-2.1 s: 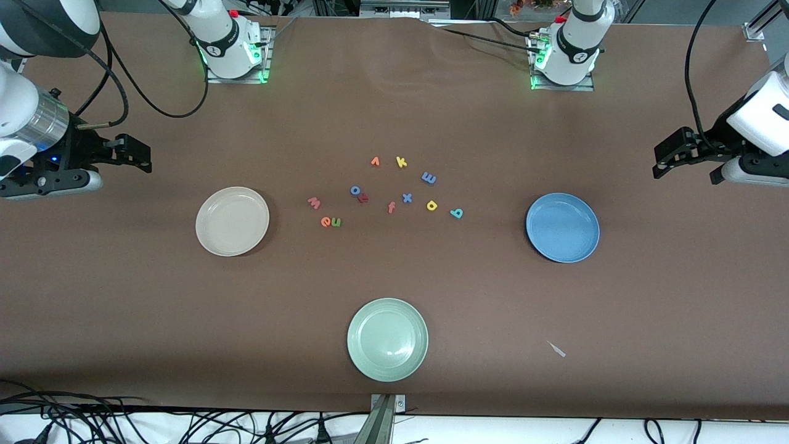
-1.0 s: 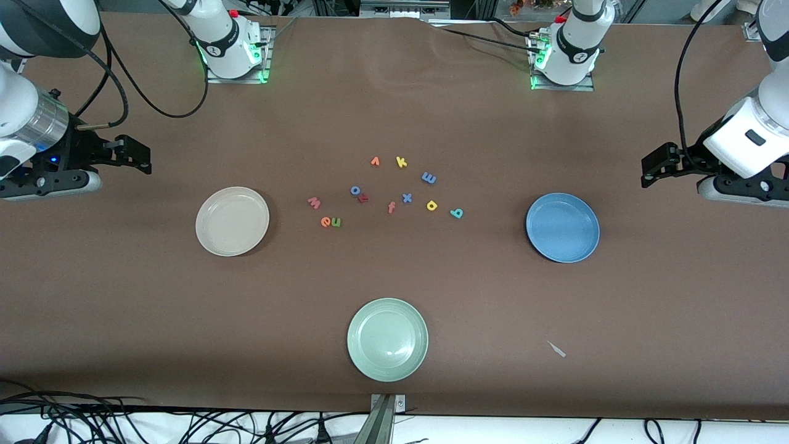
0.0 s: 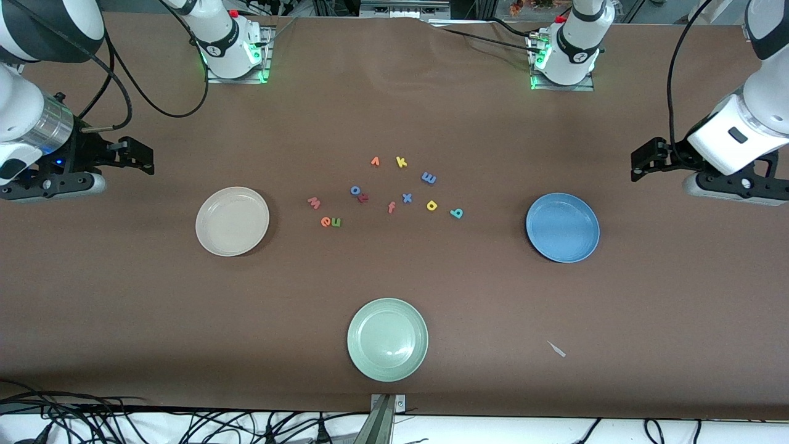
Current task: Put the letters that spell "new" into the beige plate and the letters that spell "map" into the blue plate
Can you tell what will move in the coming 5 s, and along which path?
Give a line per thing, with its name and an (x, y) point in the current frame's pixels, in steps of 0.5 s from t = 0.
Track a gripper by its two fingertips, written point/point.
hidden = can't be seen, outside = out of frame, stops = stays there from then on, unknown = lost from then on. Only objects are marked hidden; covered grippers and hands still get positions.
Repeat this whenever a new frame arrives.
robot's left gripper: (634, 176)/(685, 183) (615, 172)/(665, 181) (625, 173)/(677, 181) (626, 174)/(678, 182) (626, 181)/(676, 188) (626, 185)/(676, 192) (645, 187)/(696, 194) (656, 188)/(708, 195) (661, 189)/(713, 195) stops
robot's right gripper: (103, 177)/(151, 171) (104, 177)/(151, 171) (104, 177)/(152, 171) (105, 177)/(152, 171) (105, 177)/(152, 171) (105, 177)/(152, 171) (105, 177)/(152, 171) (110, 177)/(156, 171) (116, 178)/(162, 171) (139, 182)/(184, 174) (189, 189)/(230, 183)

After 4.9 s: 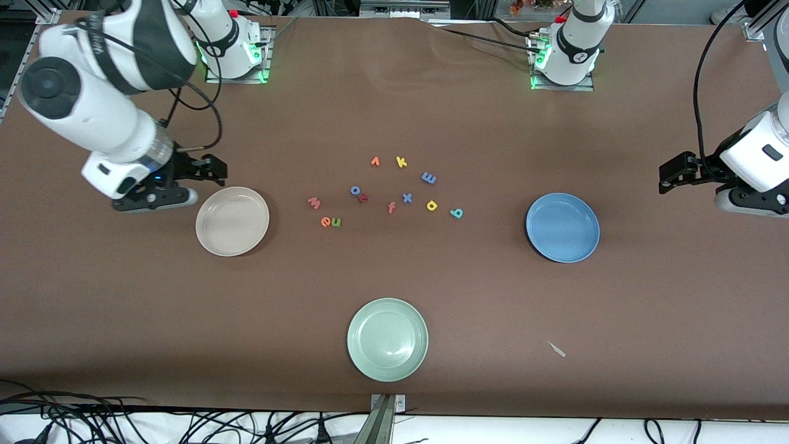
robot's left gripper: (663, 189)/(716, 195) (663, 189)/(716, 194) (663, 188)/(716, 194) (658, 188)/(711, 194) (606, 191)/(654, 202) (525, 215)/(566, 211) (480, 221)/(515, 210) (454, 214)/(481, 197) (446, 211)/(467, 194) (449, 217)/(466, 202) (453, 214)/(460, 208)
robot's right gripper: (180, 188)/(222, 183) (232, 198)/(270, 195) (270, 202)/(306, 201) (288, 205)/(321, 203) (293, 207)/(324, 205) (296, 202)/(326, 201) (298, 202)/(326, 202) (302, 204)/(325, 203) stops

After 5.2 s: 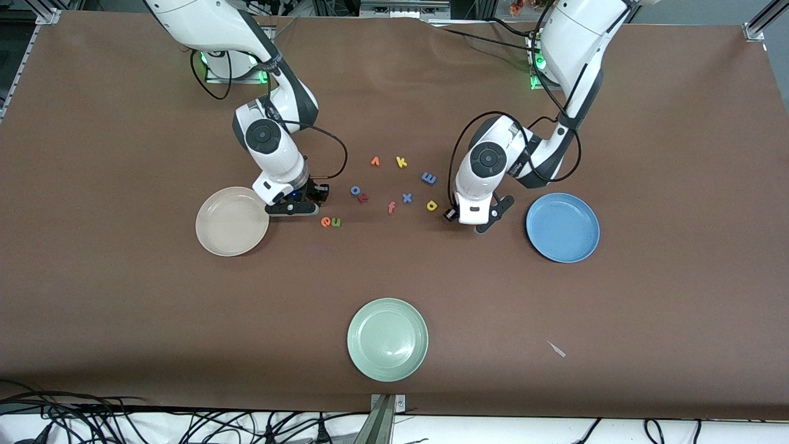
robot's left gripper: (455, 214)/(461, 208) (489, 216)/(497, 209) (538, 225)/(546, 219) (542, 231)/(557, 223) (481, 219)/(511, 204) (432, 210)/(459, 194) (420, 207)/(445, 191) (427, 206)/(441, 198) (430, 205)/(438, 201) (468, 212)/(477, 208) (542, 231)/(552, 229)
robot's right gripper: (305, 204)/(318, 204) (278, 209)/(292, 208) (225, 217)/(238, 214) (223, 216)/(246, 211) (274, 215)/(298, 212) (295, 225)/(319, 225) (301, 228)/(324, 228) (310, 225)/(333, 226) (309, 226)/(332, 227) stops

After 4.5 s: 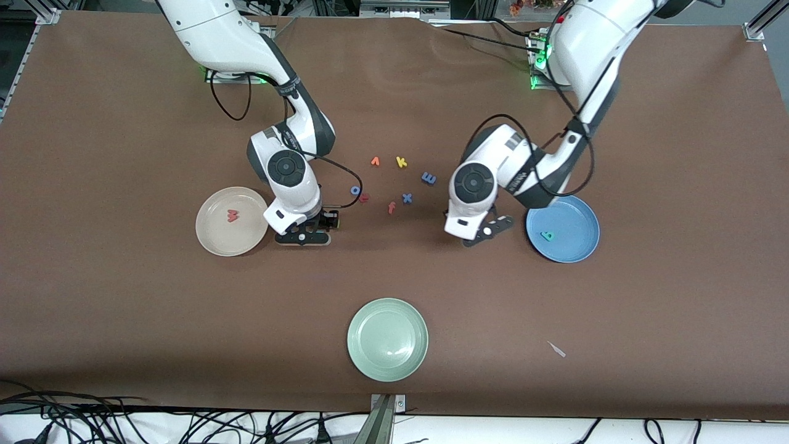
robot's left gripper: (465, 212)/(474, 207) (540, 231)/(550, 228) (552, 223)/(562, 222) (505, 214)/(537, 211) (437, 195)/(464, 179) (416, 184)/(434, 163) (421, 182)/(432, 170) (424, 179)/(429, 173) (440, 184)/(445, 178) (492, 190)/(494, 189) (530, 203)/(533, 201)
robot's right gripper: (304, 228)/(327, 228) (304, 228)/(327, 228) (308, 228)/(331, 228) (310, 227)/(332, 228) (305, 217)/(327, 218) (305, 215)/(325, 215) (308, 217)/(325, 217) (310, 218)/(322, 218) (302, 221)/(312, 221) (244, 227)/(255, 226) (236, 216)/(253, 215)

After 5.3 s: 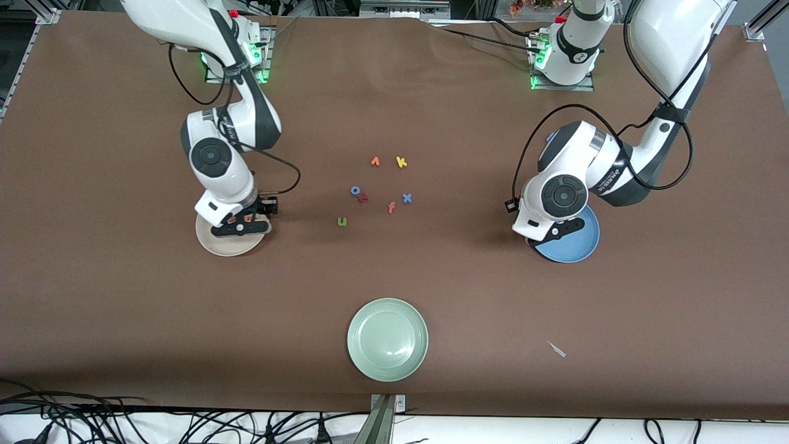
green letter n: (341, 222) (341, 222) hidden hidden hidden hidden hidden hidden hidden (235, 232) (235, 232)
robot's left gripper: (522, 198)/(532, 194) (511, 159)/(546, 159) (520, 139)/(552, 150) (538, 138)/(564, 153) (533, 134)/(559, 148) (534, 131)/(559, 145) (542, 132)/(561, 143) (545, 134)/(558, 140) (548, 136)/(558, 141) (554, 144)/(564, 148) (552, 176)/(563, 181)
robot's right gripper: (245, 218)/(268, 216) (295, 218)/(318, 218) (322, 224)/(344, 225) (335, 222)/(357, 223) (336, 223)/(352, 223) (334, 225)/(343, 225) (298, 226)/(307, 225) (230, 221)/(239, 220) (219, 215)/(232, 213) (201, 218)/(237, 214) (171, 211)/(214, 206)

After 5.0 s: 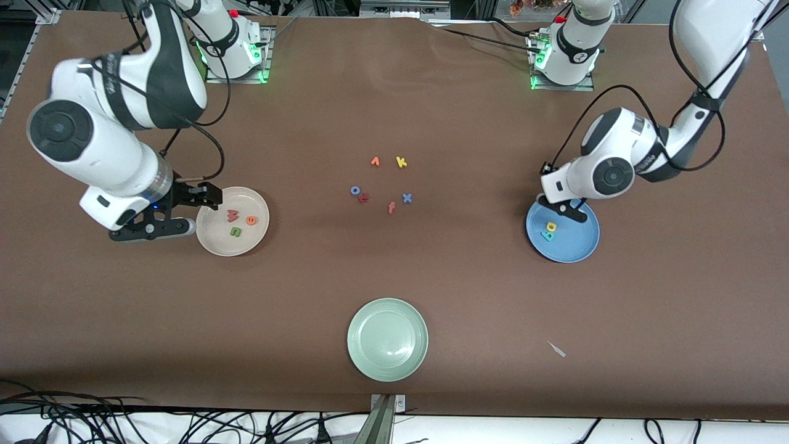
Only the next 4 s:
robot's left gripper: (552, 176)/(563, 181) (554, 209)/(575, 218) (562, 209)/(597, 224) (584, 200)/(626, 217) (609, 194)/(660, 206) (630, 188)/(681, 192) (618, 164)/(667, 167) (619, 161)/(668, 164) (629, 161)/(678, 162)
robot's right gripper: (171, 210)/(214, 206) (155, 205)/(201, 200) (111, 181)/(159, 175) (108, 166)/(157, 160) (104, 167)/(154, 162) stops

